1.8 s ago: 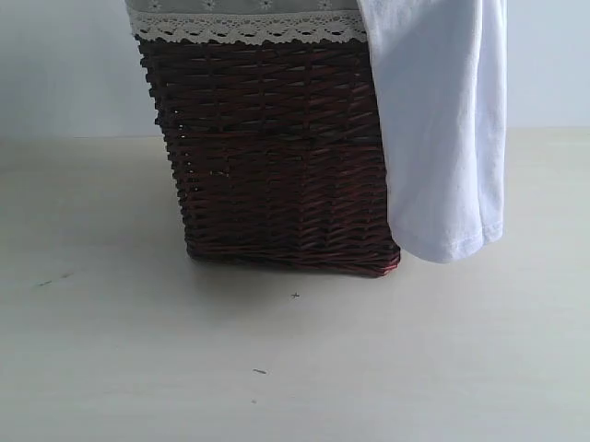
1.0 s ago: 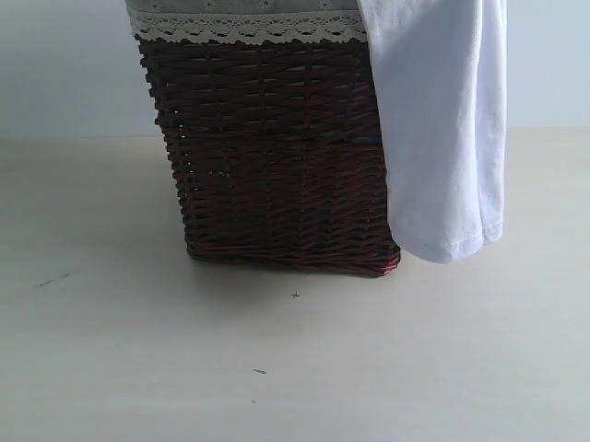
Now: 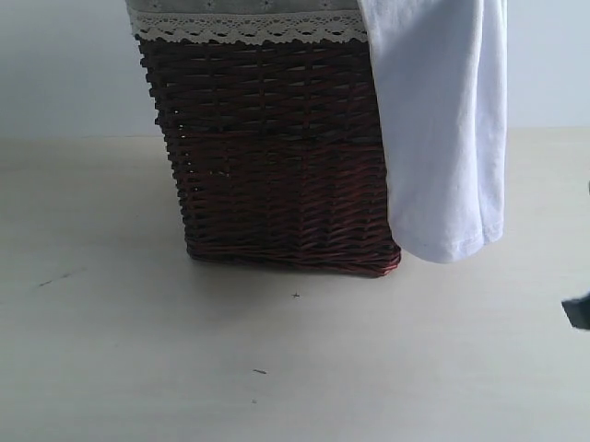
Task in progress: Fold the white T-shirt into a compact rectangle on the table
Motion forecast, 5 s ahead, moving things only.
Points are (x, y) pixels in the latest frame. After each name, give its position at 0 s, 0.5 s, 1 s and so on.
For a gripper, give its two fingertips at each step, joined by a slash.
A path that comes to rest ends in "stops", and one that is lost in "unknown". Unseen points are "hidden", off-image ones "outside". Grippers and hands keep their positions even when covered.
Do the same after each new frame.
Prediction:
white T-shirt with red lettering: (441, 120) (441, 120) (441, 120) (440, 120) (436, 118) (434, 111) (489, 82) (551, 51) hidden (472, 207) (357, 227)
dark brown wicker basket: (291, 127) (291, 127) (291, 127) (291, 127) (291, 127) (291, 127) (299, 127) (322, 132) (341, 137) (343, 137) (346, 136)
robot's right gripper: outside outside (471, 26)/(498, 5) (473, 76)/(517, 27) (463, 85)/(506, 39) (457, 84)/(477, 66) outside outside outside outside outside

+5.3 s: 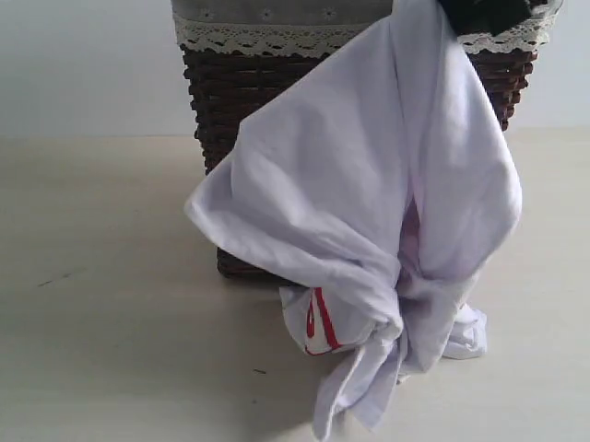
white T-shirt with red lettering: (387, 216) (384, 184) (280, 183) (176, 181) (72, 180) (117, 239) (162, 298) (203, 348) (226, 363) (235, 368) (235, 368)
dark brown wicker basket: (348, 134) (361, 110) stops
robot's right gripper: (401, 29)/(403, 27) outside (355, 8)/(354, 2) outside outside (276, 228)/(274, 223) (290, 241)/(266, 183) (244, 109)/(254, 41) (251, 224)/(261, 165) (149, 320)/(169, 269) (128, 335)/(155, 289)

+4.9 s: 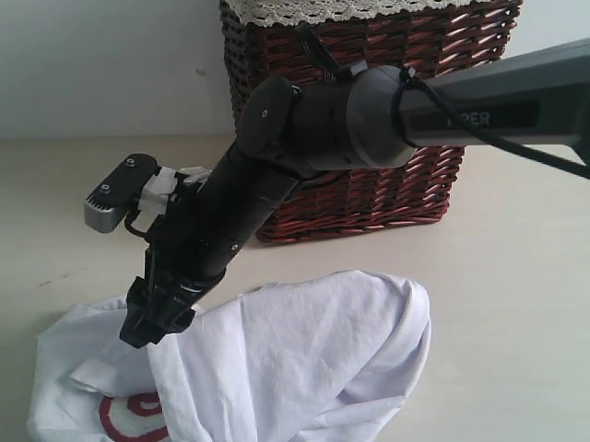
white T-shirt with red lettering: (235, 368) (236, 368) (237, 367) (249, 361) (254, 362) (247, 368) (245, 370) (246, 369) (253, 367) (210, 351) (210, 357)
robot's right gripper: (128, 333)/(155, 286) (133, 372)/(158, 325) (205, 321)/(206, 318) (243, 233)/(243, 229) (315, 312)/(316, 308) (368, 420)/(368, 410) (290, 420)/(294, 344) (179, 322)/(191, 271) (199, 349)/(205, 316) (157, 256)/(158, 251) (151, 382)/(153, 357)

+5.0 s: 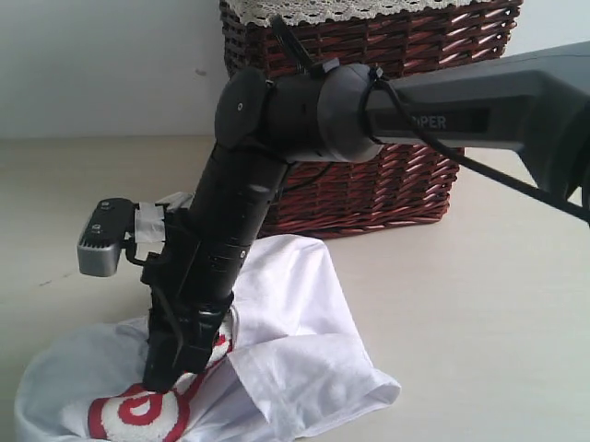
white T-shirt with red lettering: (210, 357) (208, 355) (208, 355) (210, 355) (227, 328) (251, 333) (277, 347) (304, 360) (309, 363) (309, 363) (327, 354)
robot's right gripper: (151, 382)/(153, 357) (148, 328)/(151, 275) (223, 361)/(245, 316) (254, 351)/(256, 347) (372, 170)/(373, 166) (460, 198)/(462, 195) (544, 358)/(546, 337) (466, 268)/(488, 223) (349, 360)/(352, 312) (357, 313)/(357, 310) (457, 204)/(457, 203)

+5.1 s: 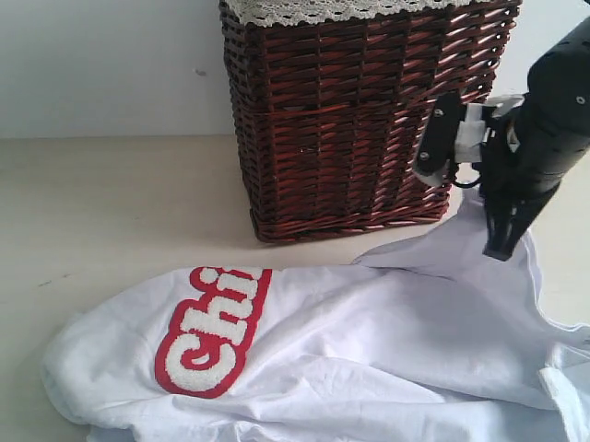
white T-shirt with red lettering: (330, 352) (359, 350) (355, 355) (355, 355) (355, 355) (356, 355) (357, 355) (360, 356) (365, 357) (365, 357) (371, 350)
robot's right gripper: (495, 207)/(495, 205) (536, 200)/(542, 189) (529, 161)/(571, 132) (573, 401)/(557, 344) (588, 404)/(557, 348) outside outside outside outside (518, 238)/(518, 238) (509, 228)/(510, 228)

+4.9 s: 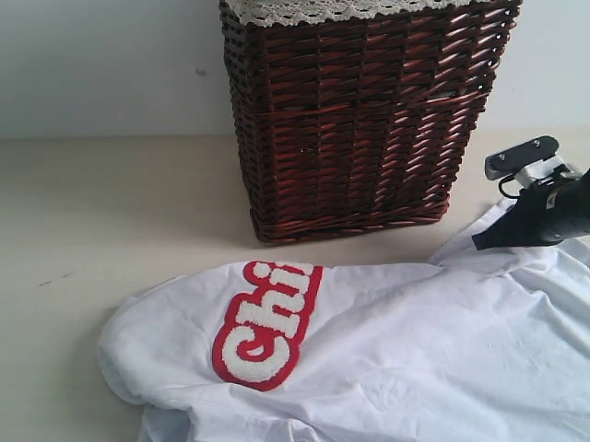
robot's left gripper: outside outside outside outside outside outside outside outside outside outside (53, 158)/(53, 158)
robot's right gripper: (508, 230)/(508, 230) (536, 148)/(536, 148) outside outside outside outside outside stops

